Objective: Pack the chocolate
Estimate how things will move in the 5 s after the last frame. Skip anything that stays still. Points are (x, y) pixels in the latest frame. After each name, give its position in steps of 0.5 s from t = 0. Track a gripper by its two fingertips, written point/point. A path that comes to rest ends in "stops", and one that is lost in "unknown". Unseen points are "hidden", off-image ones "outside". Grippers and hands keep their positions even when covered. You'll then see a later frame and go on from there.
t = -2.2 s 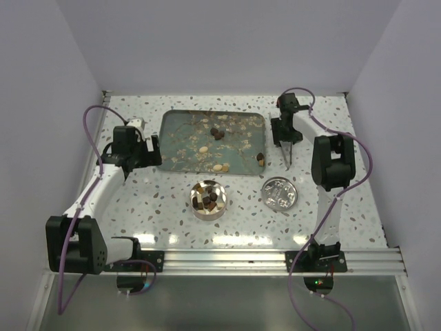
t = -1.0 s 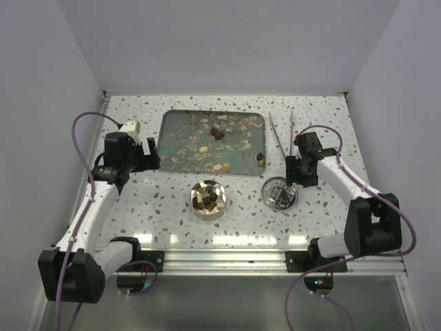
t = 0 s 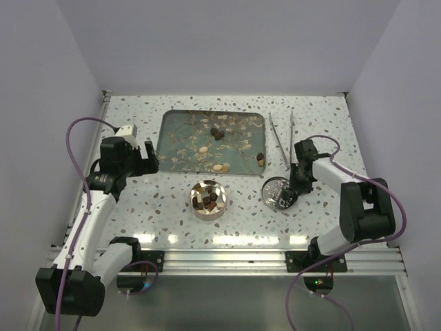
round decorated tin lid: (279, 194) (279, 191) (273, 173) (260, 156) (243, 154) (238, 152) (236, 151) (233, 150) (220, 143) (213, 141) (219, 145)
robot's left gripper: (133, 165)/(158, 162) (137, 162)/(161, 159) (172, 150)/(194, 152) (208, 147)/(230, 151) (214, 152)/(234, 155) (225, 153)/(240, 156) (231, 156)/(237, 156) (234, 156)/(236, 156) (208, 141)/(211, 142) stops
robot's right gripper: (291, 193)/(297, 194) (295, 195)/(295, 195) (300, 171)/(300, 171) (271, 158)/(271, 158) (263, 155)/(263, 155) (256, 152)/(256, 152) (254, 153)/(254, 153) (255, 152)/(259, 152) (258, 138)/(275, 137) (238, 128)/(252, 133) (236, 135)/(247, 143)

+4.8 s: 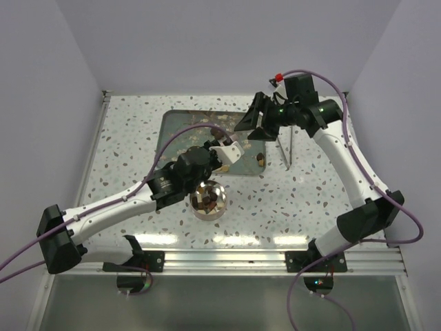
round decorated tin lid: (218, 144) (222, 148) (227, 150) (229, 145) (230, 143) (236, 133) (243, 157) (237, 179) (231, 187) (228, 189) (223, 192)
robot's left gripper: (211, 144)/(213, 147) (213, 141)/(215, 144) (218, 145)/(220, 148) (225, 144)/(226, 146) (216, 136)/(232, 157) (199, 152)/(221, 171) (184, 158)/(206, 161) (187, 179)/(206, 175) (184, 192)/(203, 187) (182, 199)/(202, 194) (187, 197)/(206, 192)
robot's right gripper: (235, 129)/(248, 137) (235, 134)/(244, 144) (234, 131)/(243, 142) (236, 140)/(241, 146) (236, 142)/(237, 144) (239, 127)/(240, 129) (245, 149)/(247, 150) (241, 173)/(242, 174) (235, 181)/(235, 182) (233, 184)/(234, 185) (230, 188)/(231, 188)

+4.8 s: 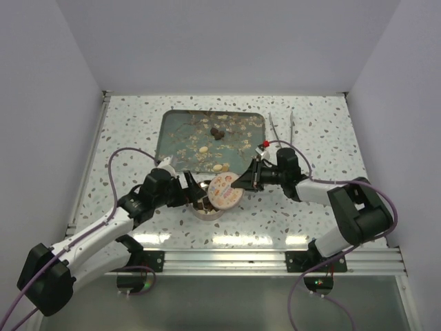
round decorated tin lid: (225, 190) (219, 193) (215, 194) (213, 194) (210, 195) (209, 195) (208, 195) (207, 195) stops
robot's right gripper: (232, 186)/(232, 187) (228, 190)/(230, 192) (223, 192)/(225, 193) (220, 193)/(223, 194) (218, 193)/(221, 195) (216, 193)/(220, 195) (215, 191)/(220, 193) (215, 191)/(220, 193) stops

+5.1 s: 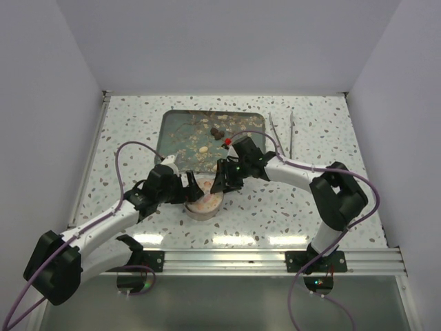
round decorated tin lid: (204, 197) (202, 197) (202, 198) (201, 198) (201, 198) (200, 201) stops
robot's right gripper: (211, 192)/(218, 193) (209, 193)/(216, 194) (209, 193)/(216, 193) (208, 194)/(216, 194) (208, 194)/(216, 194) (208, 198)/(216, 197) (208, 199)/(216, 198) (206, 201)/(214, 200) (204, 201)/(214, 199) (201, 201)/(213, 198) (201, 198)/(214, 194)

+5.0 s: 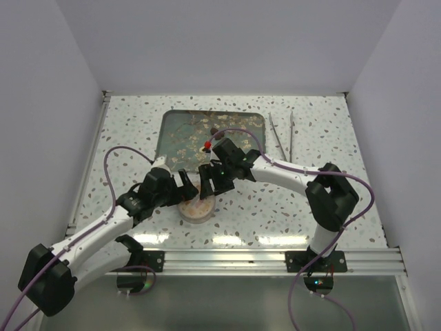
robot's left gripper: (177, 196)/(197, 190) (177, 197)/(197, 190) (174, 197)/(195, 190) (173, 198)/(194, 191) (173, 198)/(194, 191) (173, 198)/(194, 190) (173, 198)/(193, 190) (173, 200)/(191, 191) (170, 194)/(189, 187) (132, 166)/(153, 155) (101, 149)/(125, 137)
robot's right gripper: (201, 198)/(214, 194) (201, 197)/(215, 193) (201, 196)/(216, 191) (200, 193)/(215, 189) (202, 190)/(218, 186) (202, 191)/(218, 187) (203, 190)/(219, 186) (204, 189)/(220, 184) (205, 188)/(222, 183) (246, 156)/(264, 156) (287, 144)/(308, 146)

